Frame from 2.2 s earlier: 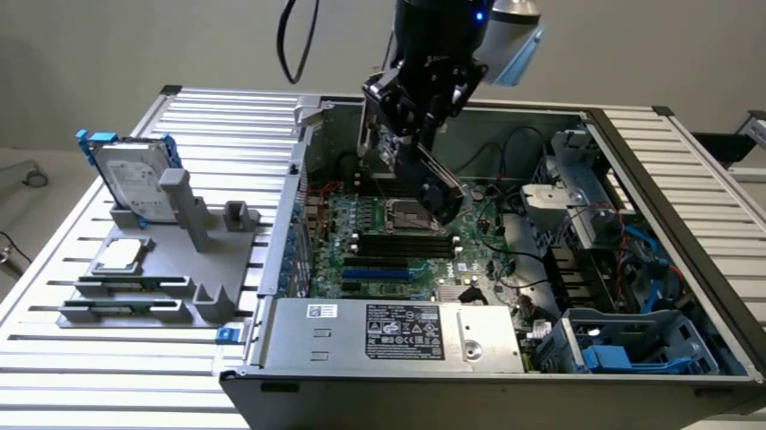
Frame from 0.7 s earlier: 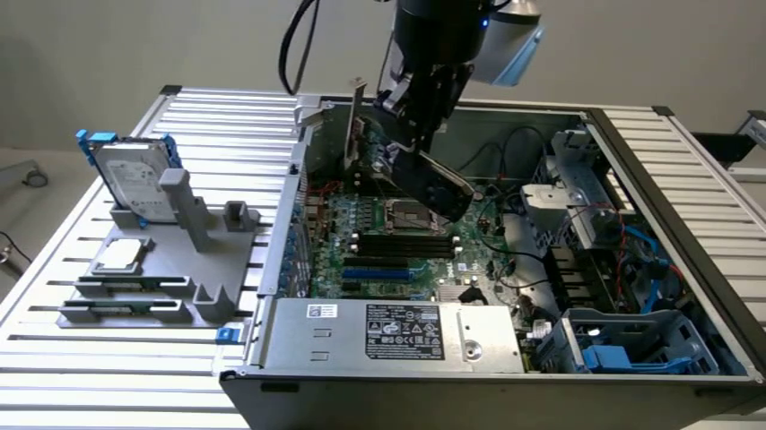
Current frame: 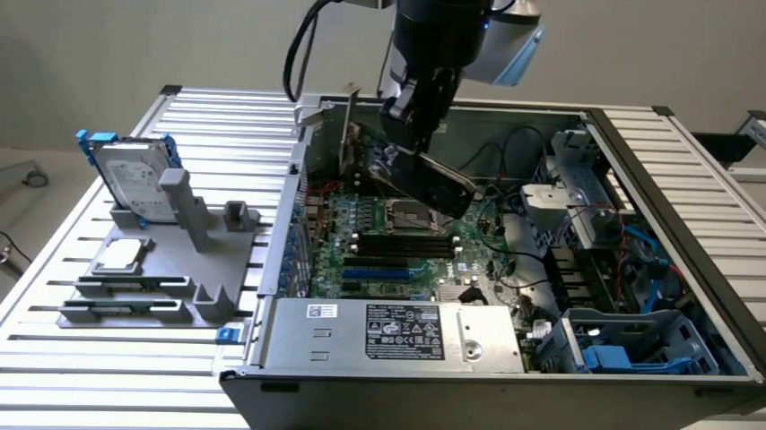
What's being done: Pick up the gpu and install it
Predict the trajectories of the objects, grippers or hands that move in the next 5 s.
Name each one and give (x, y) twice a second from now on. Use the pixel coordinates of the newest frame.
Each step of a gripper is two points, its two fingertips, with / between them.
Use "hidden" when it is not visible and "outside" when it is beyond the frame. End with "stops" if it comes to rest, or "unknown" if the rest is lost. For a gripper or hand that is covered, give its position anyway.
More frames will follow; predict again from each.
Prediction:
graphics card with black cooler: (408, 167) (408, 168) (408, 170) (408, 172) (407, 174) (407, 177) (407, 179) (407, 181) (407, 182) stops
gripper: (414, 156)/(407, 164) (412, 155)/(407, 164) (413, 158)/(409, 166) (412, 161)/(409, 170) (411, 163)/(409, 173) (410, 165)/(409, 175) (411, 166)/(409, 176) (414, 167)/(413, 177) (416, 168)/(416, 178) (409, 170)/(409, 180) (405, 173)/(405, 183)

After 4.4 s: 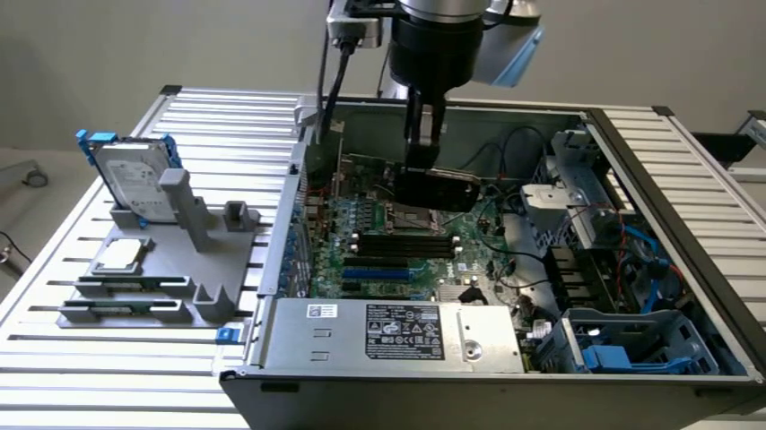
graphics card with black cooler: (407, 184) (405, 187) (403, 190) (401, 193) (397, 199) (394, 205) (390, 211) (389, 221) (388, 229) (387, 235) (386, 240)
gripper: (412, 170)/(412, 180) (405, 172)/(405, 182) (406, 177)/(406, 187) (405, 179)/(406, 189) (402, 182)/(403, 192) (394, 188)/(395, 198) (394, 197)/(394, 208) (394, 208)/(394, 218) (393, 215)/(394, 226) (392, 221)/(393, 232) (390, 226)/(391, 237)

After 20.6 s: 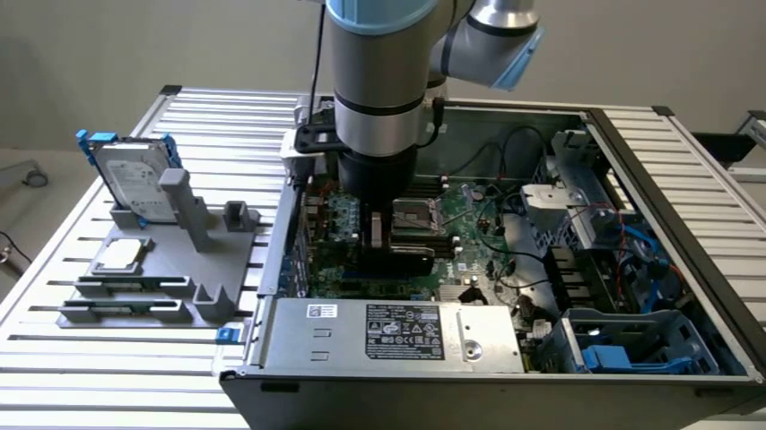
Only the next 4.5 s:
gripper: (374, 241)/(375, 261) (374, 233)/(375, 254) (374, 226)/(375, 245) (375, 228)/(375, 235) stops

